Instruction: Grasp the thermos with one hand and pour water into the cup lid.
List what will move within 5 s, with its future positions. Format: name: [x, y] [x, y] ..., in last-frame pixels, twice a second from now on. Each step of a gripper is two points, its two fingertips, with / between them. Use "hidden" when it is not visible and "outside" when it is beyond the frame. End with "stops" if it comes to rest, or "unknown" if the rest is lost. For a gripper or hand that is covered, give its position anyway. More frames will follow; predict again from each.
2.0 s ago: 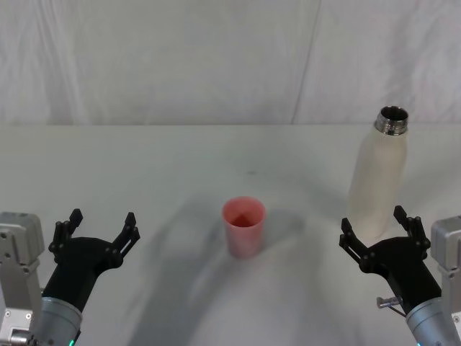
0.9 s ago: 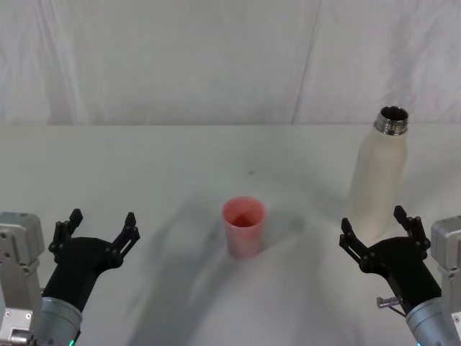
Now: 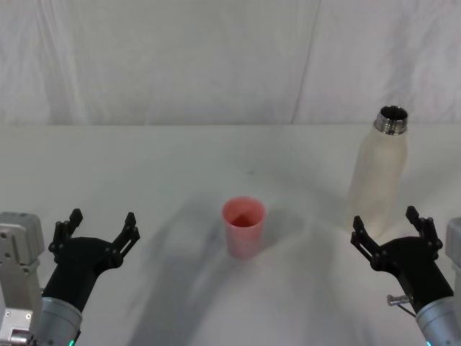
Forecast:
cream thermos bottle: [379, 175] [379, 175] [379, 175] [379, 175] [379, 175] [378, 175] [377, 174] [377, 173] [377, 173] [377, 166] [375, 155]
robot's right gripper: [357, 218]/[407, 210] [363, 205]/[411, 198] [363, 194]/[410, 189] [361, 185]/[406, 181] [358, 180]/[403, 175] [354, 175]/[398, 171] [350, 174]/[394, 169] [349, 170]/[393, 165] [351, 170]/[392, 165] [351, 167]/[392, 161] [346, 154]/[388, 144]

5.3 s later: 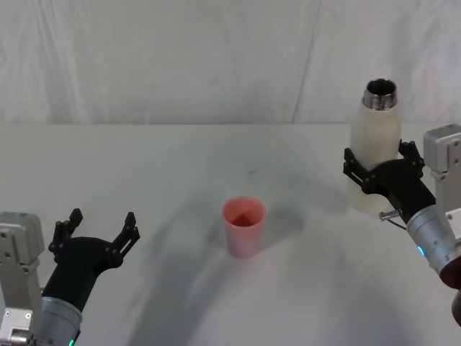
cream thermos bottle: [375, 149] [372, 143] [373, 140] [372, 136] [360, 139] [349, 143] [337, 147] [330, 158] [326, 164] [317, 170] [316, 169]
robot's right gripper: [348, 150]/[390, 138] [344, 148]/[387, 131] [346, 145]/[390, 127] [345, 140]/[389, 121] [344, 142]/[386, 118] [329, 149]/[364, 117] [316, 160]/[346, 124] [311, 173]/[334, 135] [310, 179]/[326, 140] [303, 186]/[316, 147] [303, 186]/[314, 147]

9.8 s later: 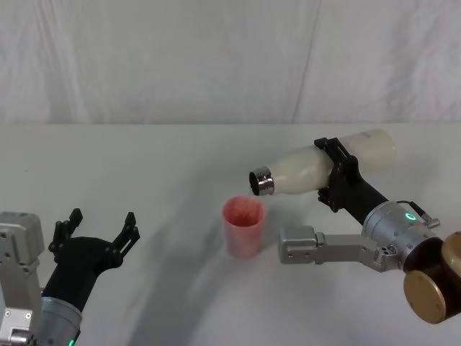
cream thermos bottle: [323, 164] [324, 164] [324, 164] [323, 164] [324, 163] [322, 158] [325, 150] [350, 143] [375, 136] [388, 148] [392, 158]
robot's right gripper: [311, 181]/[317, 143] [311, 180]/[317, 143] [311, 180]/[317, 142] [311, 180]/[317, 142] [311, 181]/[317, 143] [308, 173]/[323, 134] [301, 162]/[327, 123] [315, 149]/[351, 116] [347, 140]/[390, 122] [364, 148]/[407, 139] [365, 157]/[408, 151]

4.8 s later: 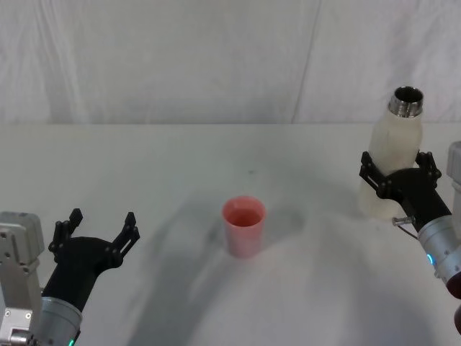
cream thermos bottle: [393, 155] [391, 162] [391, 165] [390, 167] [390, 170] stops
robot's right gripper: [366, 153]/[408, 147] [365, 161]/[407, 154] [363, 167]/[405, 161] [364, 168]/[405, 162] [364, 168]/[405, 162] [363, 168]/[407, 162] [363, 168]/[407, 162] [363, 167]/[407, 161] [365, 169]/[409, 162] [367, 172]/[411, 166] [374, 182]/[420, 175]

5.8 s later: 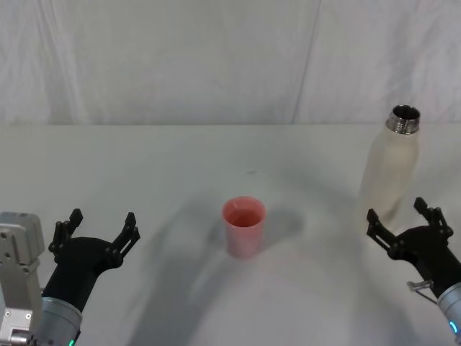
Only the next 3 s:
robot's right gripper: [371, 211]/[415, 201] [349, 224]/[392, 212] [333, 230]/[374, 218] stops

